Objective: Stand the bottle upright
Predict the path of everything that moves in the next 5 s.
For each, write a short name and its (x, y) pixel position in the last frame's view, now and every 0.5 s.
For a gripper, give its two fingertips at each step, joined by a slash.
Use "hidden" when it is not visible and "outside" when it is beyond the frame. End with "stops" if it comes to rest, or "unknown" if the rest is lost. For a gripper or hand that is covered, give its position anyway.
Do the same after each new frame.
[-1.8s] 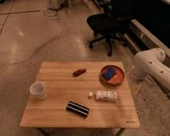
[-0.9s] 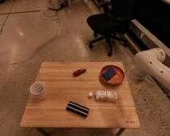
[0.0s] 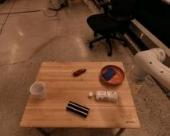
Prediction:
clear plastic bottle with white label: (104, 96) (104, 96) (104, 96) (104, 96) (104, 96) (104, 96) (104, 96) (104, 96) (105, 95) (107, 91) (109, 89)
robot's right gripper: (130, 92)/(126, 75) (130, 93)/(125, 75) (123, 93)/(117, 75) (111, 98)/(104, 80) (101, 99)/(94, 82) (98, 99)/(92, 83) (96, 101)/(91, 86) (97, 100)/(93, 86) (98, 96)/(97, 91) (98, 90)/(98, 89) (99, 86)/(99, 85)

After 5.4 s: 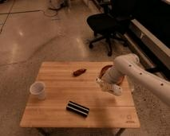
robot's right gripper: (102, 84)/(102, 83) (104, 85)/(103, 83) (103, 85)/(103, 84) (104, 84)/(104, 84) (105, 84)/(105, 83) (107, 82)/(107, 81) (109, 80)/(109, 79) (109, 78)/(109, 78) stops

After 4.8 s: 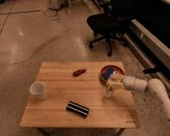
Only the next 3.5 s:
clear plastic bottle with white label: (111, 85) (111, 84) (111, 85) (111, 86) (111, 87) (111, 88) stops
robot's right gripper: (109, 78)/(109, 77) (110, 77)/(110, 76) (110, 79)/(111, 78) (109, 81)/(113, 75) (107, 87)/(114, 72) (107, 88)/(113, 73) (107, 89)/(113, 73) (109, 90)/(114, 75)

